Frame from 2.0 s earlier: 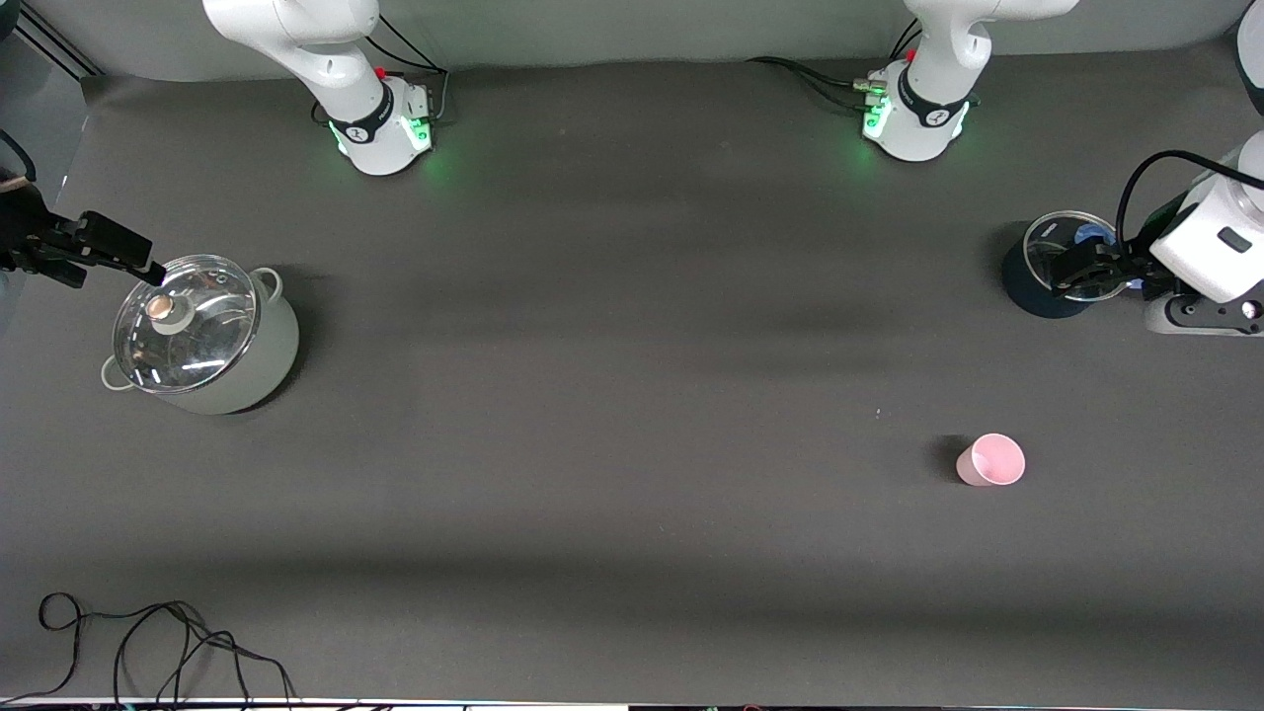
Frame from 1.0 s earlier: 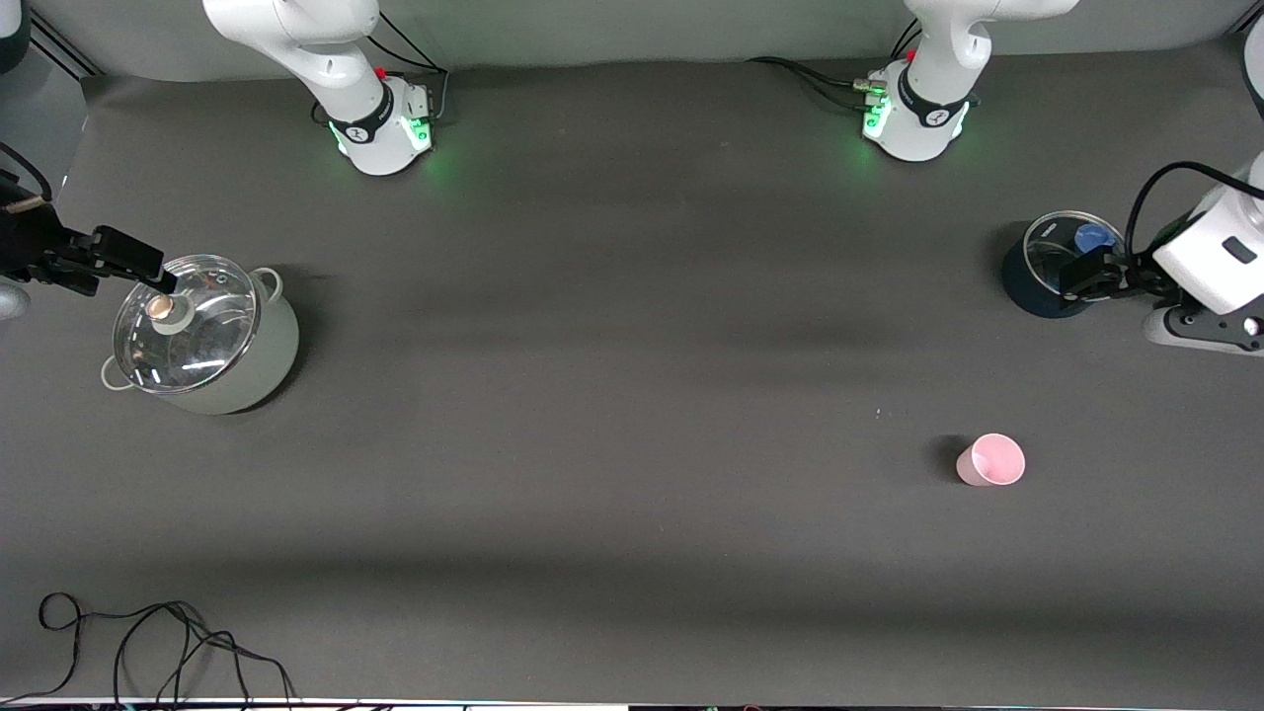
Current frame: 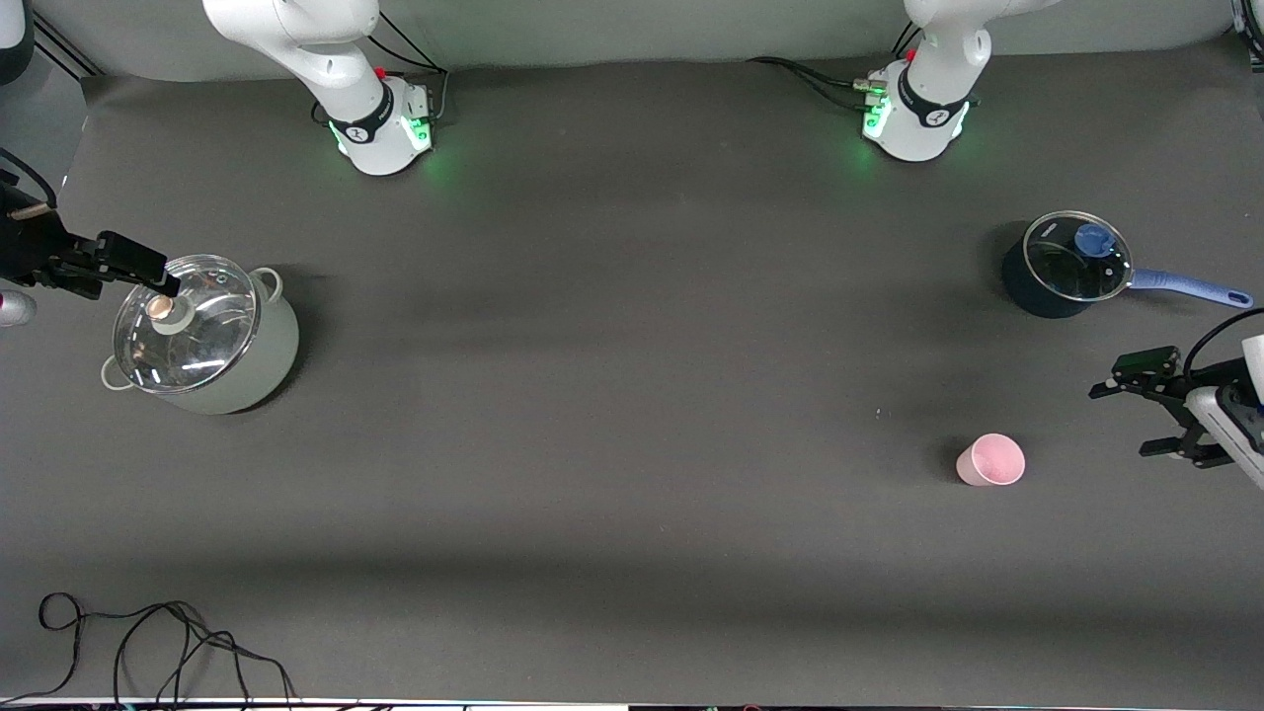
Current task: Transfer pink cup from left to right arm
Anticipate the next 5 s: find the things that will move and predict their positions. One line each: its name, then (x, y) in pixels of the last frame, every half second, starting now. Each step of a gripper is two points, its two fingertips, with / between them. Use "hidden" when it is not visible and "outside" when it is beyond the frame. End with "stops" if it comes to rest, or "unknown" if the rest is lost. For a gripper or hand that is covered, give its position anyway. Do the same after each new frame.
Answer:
pink cup: (991, 460) (991, 460) (991, 460) (991, 460) (991, 460) (991, 460) (991, 460) (991, 460) (990, 463) (992, 475) (969, 501)
robot's left gripper: (1093, 396)/(1139, 449) (1053, 404)/(1077, 459) (1013, 415)/(1038, 466) (999, 418)/(1025, 467) (984, 427)/(1012, 477) (974, 437)/(1003, 486) (961, 440)/(989, 489) (958, 444)/(987, 493) (957, 455)/(977, 489) (963, 463)/(984, 497) (934, 490)/(957, 529)

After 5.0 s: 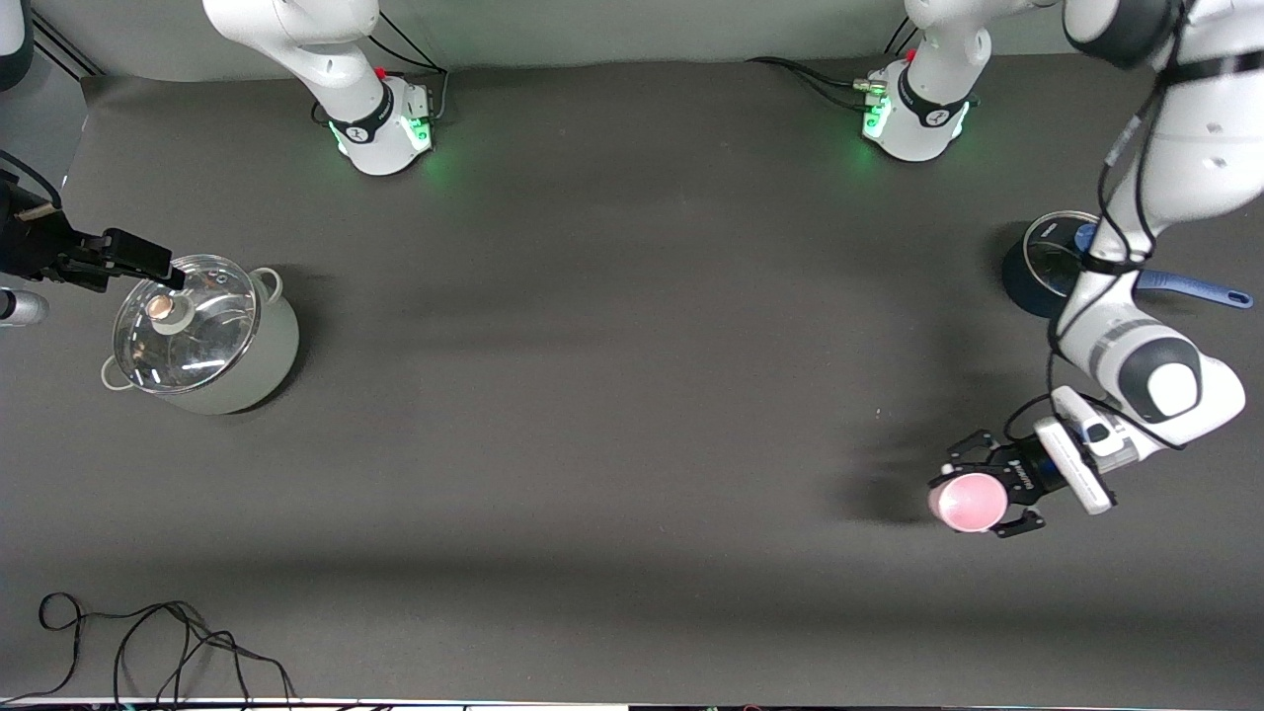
pink cup: (968, 502) (849, 472) (733, 421) (657, 353) (584, 284) stops
robot's left gripper: (932, 490)/(955, 530) (809, 471)/(836, 513) (698, 415)/(725, 458) (629, 355)/(658, 398) (560, 290)/(592, 331) (555, 287)/(588, 327) (553, 292)/(586, 332) (552, 293)/(585, 332) (548, 288)/(580, 328) (549, 289)/(582, 329) (553, 284)/(602, 341)
robot's right gripper: (109, 284)/(179, 282) (113, 290)/(182, 286) (131, 270)/(194, 286) (221, 233)/(263, 273) (365, 215)/(406, 269) (459, 208)/(508, 258) (519, 217)/(574, 260) (532, 236)/(570, 265) (556, 258)/(559, 261) stops

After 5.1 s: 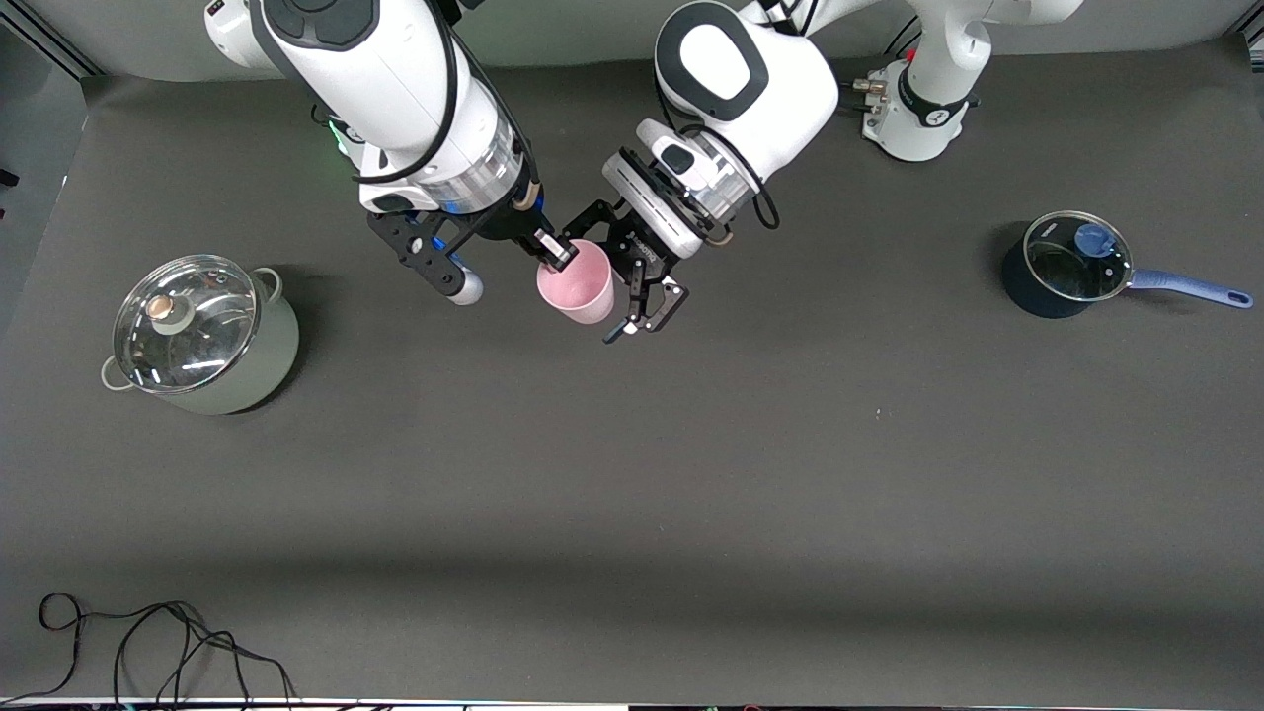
pink cup: (577, 280) (477, 316) (378, 352) (328, 375) (336, 382) (344, 389) (350, 394) stops
robot's left gripper: (553, 285)/(602, 341) (575, 303)/(622, 355) (637, 352)/(689, 398) (677, 391)/(728, 435) (696, 405)/(744, 451) (721, 410)/(763, 459) (753, 409)/(789, 463) (794, 380)/(818, 437) (872, 330)/(905, 380) (966, 325)/(1028, 358) (1025, 316)/(1100, 315)
robot's right gripper: (554, 261)/(557, 263) (487, 306)/(490, 308) (364, 356)/(367, 357) (264, 374)/(267, 374) (283, 388)/(286, 388) (313, 391)/(316, 392) (335, 395)/(337, 395) (322, 396)/(349, 397) (285, 392)/(339, 392) (198, 352)/(258, 353) (130, 312)/(198, 312)

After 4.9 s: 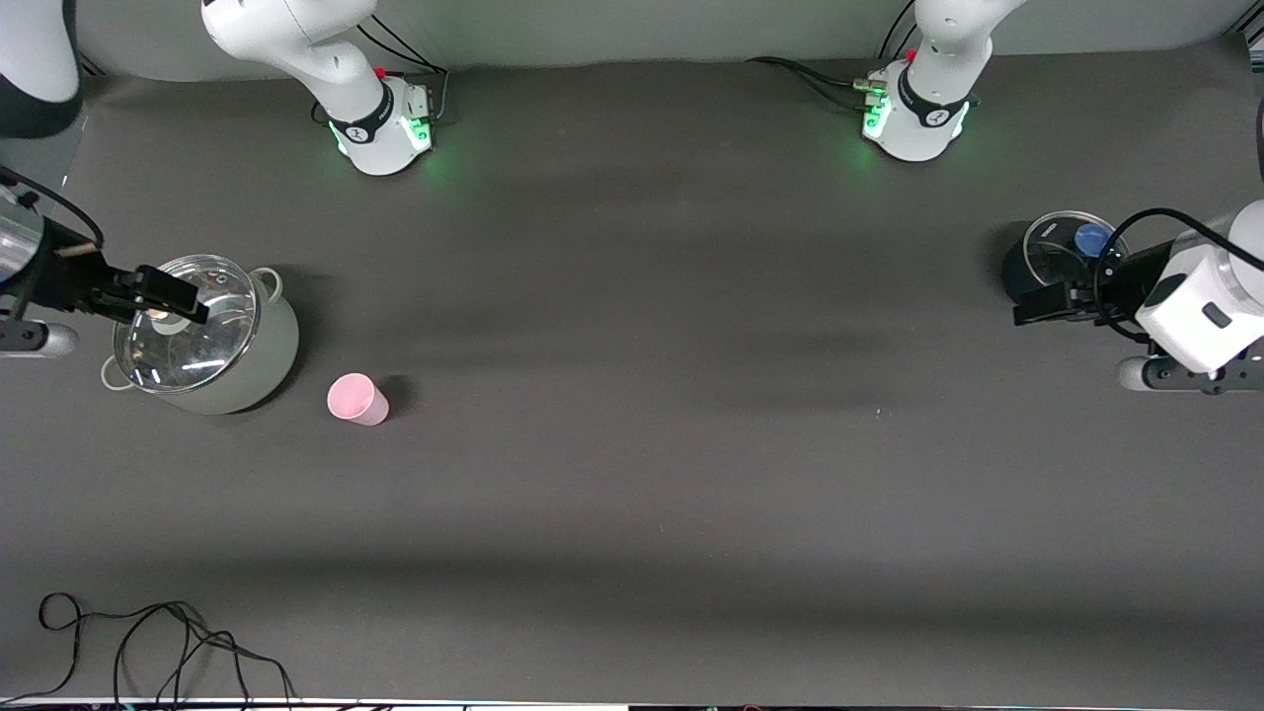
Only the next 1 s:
robot's left gripper: (1019, 317)/(1093, 318) (1050, 319)/(1132, 316) (1057, 317)/(1139, 316)
robot's right gripper: (134, 315)/(202, 316) (108, 305)/(176, 308) (107, 305)/(175, 308)

